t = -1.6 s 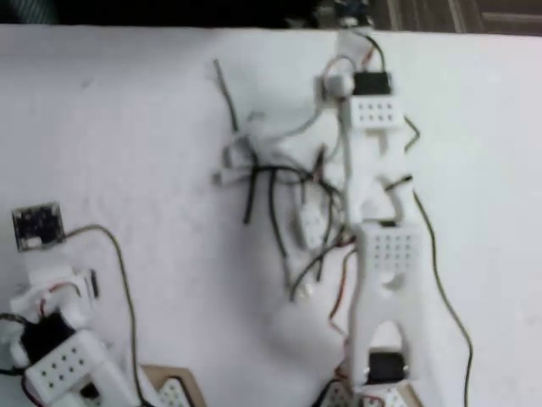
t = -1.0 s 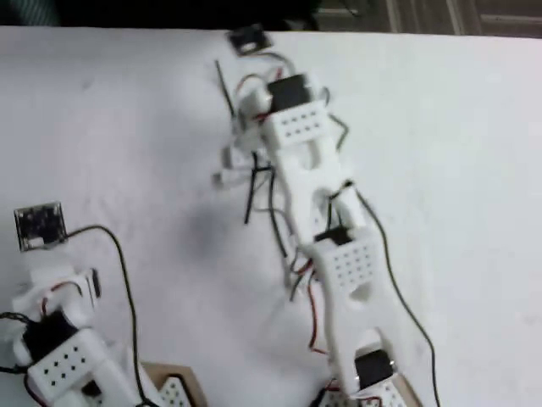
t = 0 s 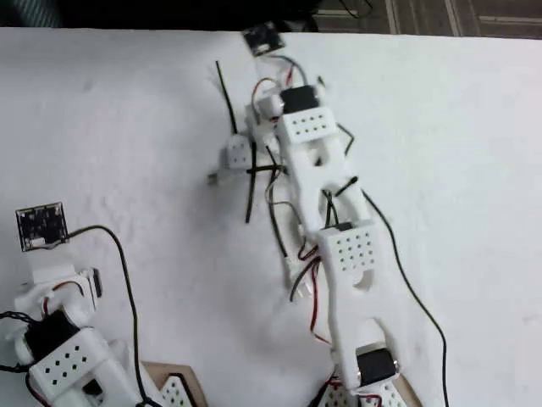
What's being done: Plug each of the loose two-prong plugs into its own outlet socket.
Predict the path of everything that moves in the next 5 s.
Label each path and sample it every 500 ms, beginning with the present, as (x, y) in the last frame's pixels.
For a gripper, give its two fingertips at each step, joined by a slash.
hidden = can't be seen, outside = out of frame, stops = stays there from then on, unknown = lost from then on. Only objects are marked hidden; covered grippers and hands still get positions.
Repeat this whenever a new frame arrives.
white two-prong plug with black cord: (246, 173) (246, 173) (246, 173) (246, 173) (246, 173) (249, 161) (251, 149) (252, 142) stops
white plug with curved black cord: (301, 125) (301, 125) (301, 125) (301, 125) (301, 125) (350, 92) (398, 60) (428, 41) hidden hidden hidden
white outlet socket with black cord: (268, 146) (268, 146) (268, 146) (269, 145) (270, 144) (310, 110) (350, 76) (365, 71) (343, 112) (335, 128) (335, 128)
white outlet socket with black cord: (308, 211) (308, 211) (308, 211) (308, 211) (308, 211) (311, 207) (314, 203) stops
right gripper: (269, 142)/(285, 134) (270, 143)/(284, 134) (271, 143)/(283, 134) (272, 144)/(284, 135) (273, 144)/(285, 136) (315, 107)/(328, 100) (358, 70)/(371, 65) (375, 65)/(387, 59) (354, 106)/(365, 98) (346, 122)/(362, 113) (350, 138)/(372, 129)

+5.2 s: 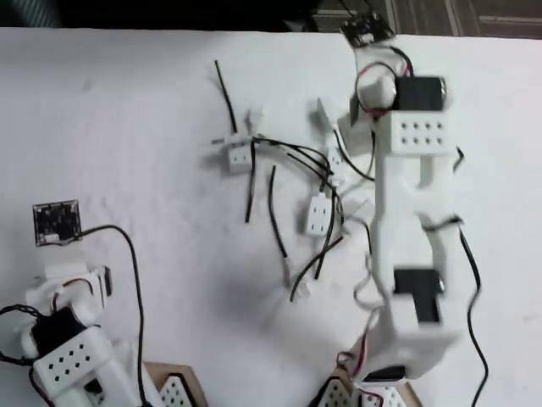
white outlet socket with black cord: (235, 137) (235, 137) (235, 137) (235, 137) (235, 137) (234, 138) (229, 140) (224, 153) (218, 196) (207, 234) (206, 236)
white two-prong plug with black cord: (252, 142) (252, 142) (252, 142) (252, 142) (252, 142) (252, 142) (247, 141) (244, 141) (243, 143) (240, 146) (240, 146)
left gripper: (97, 290)/(109, 287) (114, 242)/(142, 237) (133, 191)/(179, 197) (173, 154)/(221, 162) (206, 144)/(248, 152) (218, 153)/(251, 159) (223, 161)/(245, 164) (211, 180)/(231, 189) (194, 221)/(215, 238) (174, 243)/(202, 263) (148, 245)/(182, 261)
right gripper: (352, 148)/(377, 141) (367, 246)/(390, 241) (362, 277)/(383, 274) stops

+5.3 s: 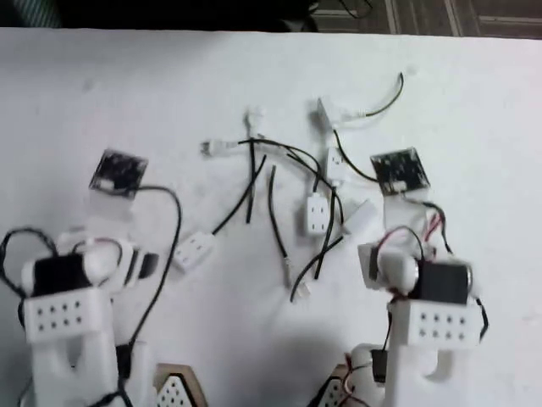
white two-prong plug with black cord: (287, 252) (287, 252) (289, 251) (291, 250) (299, 237) (312, 215) (359, 197) (440, 177) (379, 209) (352, 230) (346, 239)
white outlet socket with black cord: (347, 232) (347, 232) (347, 232) (347, 231) hidden hidden (371, 229) (362, 248) stops
left gripper: (121, 257)/(156, 263) (118, 282)/(135, 280) stops
right gripper: (368, 275)/(390, 270) (359, 246)/(385, 231) (329, 252)/(352, 238) (298, 259)/(319, 246) (301, 254)/(318, 244) (326, 243)/(339, 235) (365, 226)/(379, 218) (440, 205)/(453, 201) (377, 234)/(391, 229) (352, 253)/(367, 247) (344, 263)/(360, 258)

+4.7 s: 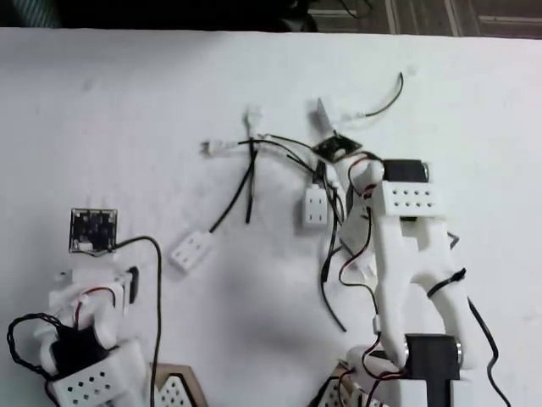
white two-prong plug with black cord: (351, 236) (343, 241) (341, 231) (342, 234) (340, 230) (339, 231) (338, 230) (338, 230) (339, 231) (339, 232) (314, 237)
right gripper: (352, 257)/(367, 251) (339, 266)/(355, 263) (338, 265)/(362, 264) (336, 262)/(360, 260) (336, 269)/(358, 266) (332, 262)/(354, 259) (331, 260)/(353, 256) (332, 255)/(351, 252) (332, 254)/(348, 251) (331, 257)/(346, 253) (312, 264)/(326, 258)

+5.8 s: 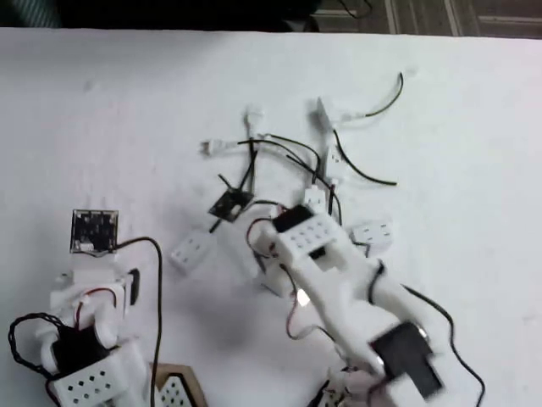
white two-prong plug with black cord: (275, 243) (267, 255) (266, 259) (261, 254) (239, 224) (218, 217) (218, 244) (217, 256) (206, 248) (194, 240) (184, 240)
left gripper: (119, 285)/(136, 283) (119, 285)/(136, 283) (119, 285)/(136, 283) (117, 281)/(135, 279) (106, 259)/(126, 255) (115, 214)/(153, 210) (160, 199)/(196, 214) (162, 214)/(186, 235) (125, 228)/(144, 237) (88, 242)/(102, 240) (74, 248)/(85, 241)
right gripper: (281, 275)/(294, 266) (270, 283)/(283, 274) (268, 289)/(281, 280) (265, 285)/(278, 276) (252, 263)/(265, 253) (228, 251)/(241, 242) (210, 252)/(222, 242) (202, 254)/(215, 244) (197, 256)/(209, 245) (191, 258)/(202, 247) (185, 261)/(196, 250)

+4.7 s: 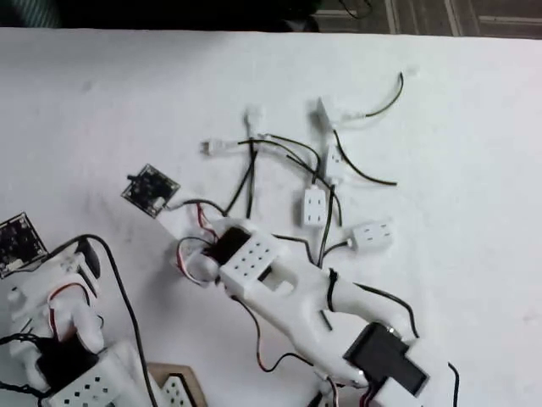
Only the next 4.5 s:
white outlet socket with black cord: (204, 234) (204, 234) (204, 233) (207, 234) (210, 234) (238, 227) (282, 215) (322, 195) (361, 175) (385, 164)
white two-prong plug with black cord: (190, 237) (180, 242) (178, 242) (179, 245) (180, 247) hidden hidden hidden hidden hidden
right gripper: (189, 259)/(200, 248) (182, 263)/(193, 252) (181, 263)/(192, 252) (184, 264)/(195, 253) (186, 266)/(197, 255) (211, 257)/(222, 246) (251, 242)/(263, 231) (290, 213)/(303, 204) (330, 185)/(343, 177) (354, 168)/(368, 161)

